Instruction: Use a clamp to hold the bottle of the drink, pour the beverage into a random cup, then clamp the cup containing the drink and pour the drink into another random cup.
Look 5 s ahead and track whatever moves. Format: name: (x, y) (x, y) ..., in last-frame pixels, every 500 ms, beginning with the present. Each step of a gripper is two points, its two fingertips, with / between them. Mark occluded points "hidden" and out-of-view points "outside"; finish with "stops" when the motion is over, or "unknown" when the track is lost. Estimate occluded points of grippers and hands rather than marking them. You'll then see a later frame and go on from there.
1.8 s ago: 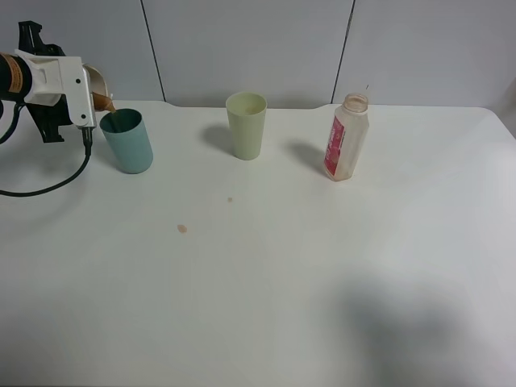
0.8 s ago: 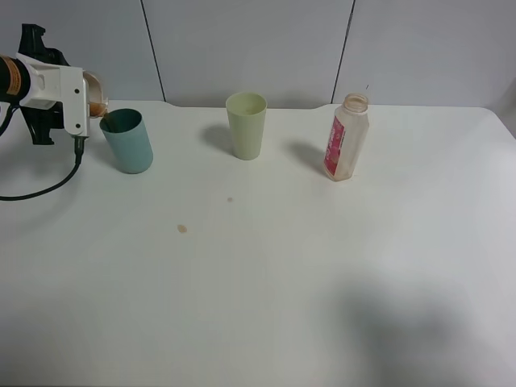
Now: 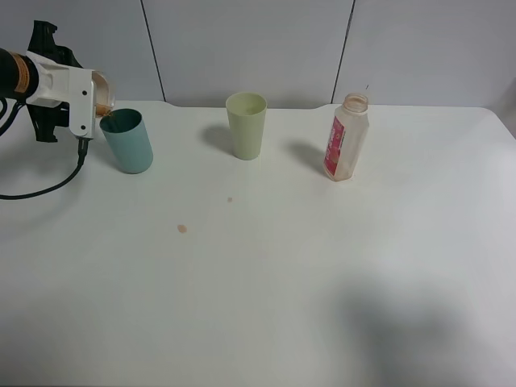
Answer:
blue and white paper cup: (78, 93) (77, 90) (83, 91) (84, 89) (84, 80) (93, 69) (70, 45) (54, 55) (42, 82) (34, 110) (49, 145)
black robot gripper: (77, 67)/(73, 118) (79, 65)/(71, 115) (86, 67)/(74, 115) (90, 66)/(74, 113) (85, 58)/(78, 103) (80, 46)/(96, 92) (52, 30)/(89, 65) (34, 48)/(78, 71) (22, 82)/(68, 93) (13, 117)/(61, 118) (27, 153)/(74, 155)

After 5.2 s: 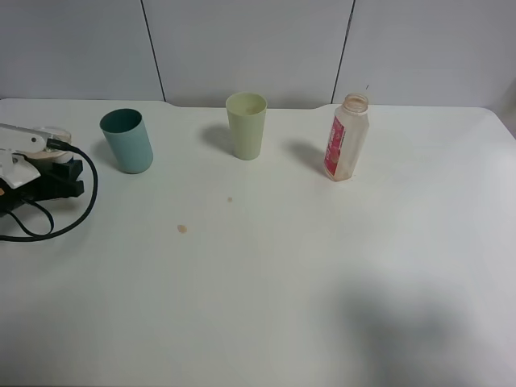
blue and white paper cup: (54, 155) (61, 146) (62, 131) (65, 129) (66, 131) stops
black robot gripper: (32, 163)/(78, 165) (38, 153)/(85, 154) (40, 135)/(86, 134) (43, 130)/(90, 128) (45, 132)/(92, 129) (45, 132)/(93, 130) (44, 135)/(94, 132) (40, 139)/(98, 138) (38, 127)/(94, 124) (33, 113)/(88, 109) (24, 87)/(78, 84)

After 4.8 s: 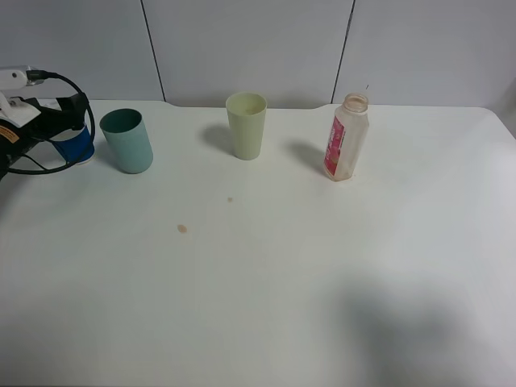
black robot gripper: (30, 102)/(82, 98) (11, 57)/(69, 56) outside outside outside outside outside outside outside outside outside

